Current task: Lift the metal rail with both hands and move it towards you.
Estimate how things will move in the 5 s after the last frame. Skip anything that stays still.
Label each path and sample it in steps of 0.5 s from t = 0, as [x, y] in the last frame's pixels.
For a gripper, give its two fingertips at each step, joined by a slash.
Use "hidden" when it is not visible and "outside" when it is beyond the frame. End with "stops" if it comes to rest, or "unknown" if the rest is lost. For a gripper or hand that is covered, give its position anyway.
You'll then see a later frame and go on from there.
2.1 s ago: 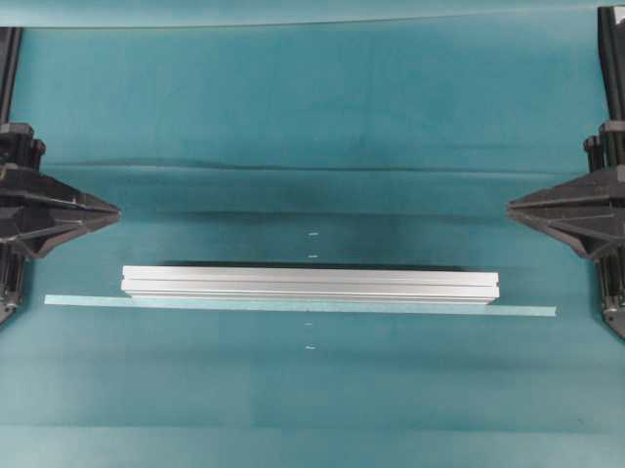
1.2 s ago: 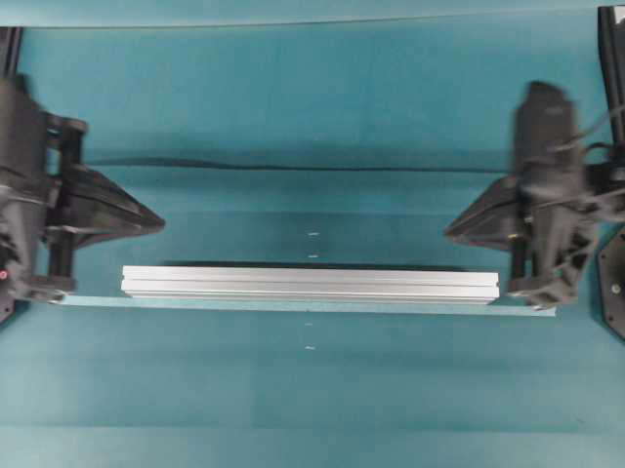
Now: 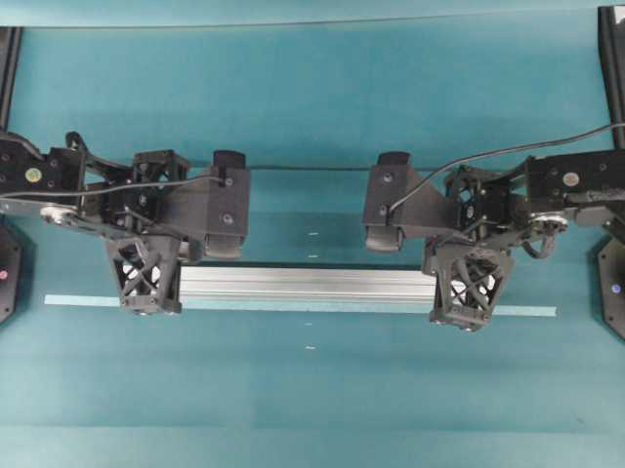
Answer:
silver metal rail: [311, 285] [311, 285] [311, 285] [311, 285] [311, 285] [310, 285] [310, 286] [310, 277] [310, 267] [311, 256] [315, 236]
robot's left gripper: [224, 257]/[224, 257] [231, 232]/[225, 295] [230, 247]/[223, 314] [236, 256]/[230, 319] [238, 258]/[232, 319] [236, 259]/[231, 319] [239, 281]/[236, 306] [238, 284]/[236, 304] [233, 276]/[231, 297] [222, 251]/[220, 275] [213, 227]/[212, 254]
robot's right gripper: [420, 279]/[421, 274] [416, 311]/[420, 247] [413, 319]/[412, 255] [409, 324]/[408, 263] [403, 327]/[402, 269] [401, 325]/[401, 267] [406, 309]/[406, 284] [405, 306]/[405, 283] [410, 299]/[411, 276] [426, 281]/[427, 254] [441, 264]/[444, 234]

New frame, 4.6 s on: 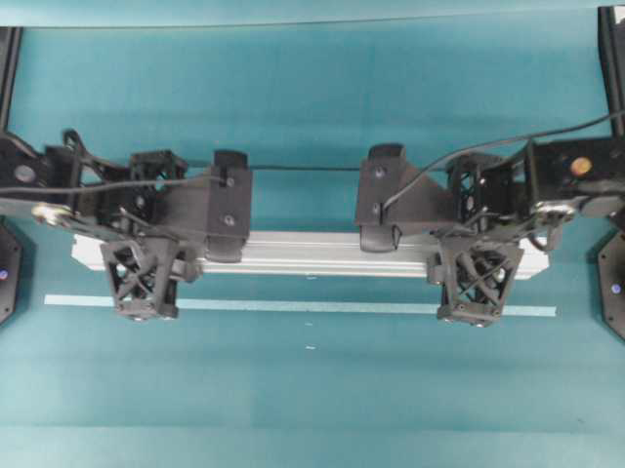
silver metal rail: [311, 254] [316, 233] [319, 215] [321, 203] [319, 220] [317, 238] [315, 255] [311, 268] [310, 276] [310, 282] [311, 286]
robot's left gripper: [221, 247]/[218, 271] [212, 223]/[210, 250] [205, 204]/[203, 234] [207, 196]/[205, 227] [207, 196]/[206, 228] [212, 217]/[210, 246] [211, 247]/[210, 271] [221, 264]/[220, 285] [226, 274]/[225, 294] [232, 279]/[231, 299] [234, 282]/[232, 302]
robot's right gripper: [428, 278]/[430, 251] [444, 260]/[447, 230] [461, 245]/[464, 212] [463, 240]/[466, 206] [462, 243]/[465, 208] [458, 259]/[462, 228] [427, 281]/[431, 254] [415, 288]/[418, 263] [408, 294]/[411, 271] [405, 299]/[408, 277] [406, 305]/[408, 283]

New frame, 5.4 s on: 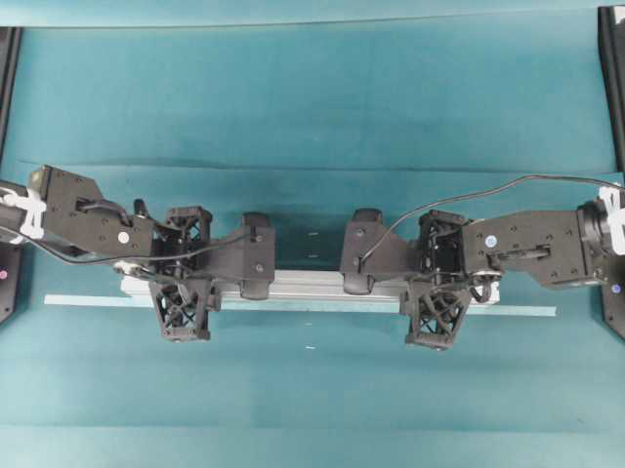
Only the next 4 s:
robot's left gripper: [236, 282]/[235, 302] [240, 282]/[239, 302] [242, 274]/[241, 310] [244, 266]/[243, 317] [245, 259]/[243, 321] [235, 241]/[232, 309] [216, 218]/[212, 293] [188, 198]/[180, 280] [169, 183]/[159, 271]
robot's right gripper: [405, 306]/[408, 283] [405, 305]/[408, 283] [405, 306]/[408, 283] [403, 322]/[412, 266] [394, 319]/[403, 261] [400, 299]/[409, 236] [422, 277]/[430, 208] [448, 268]/[453, 194] [490, 255]/[491, 176]

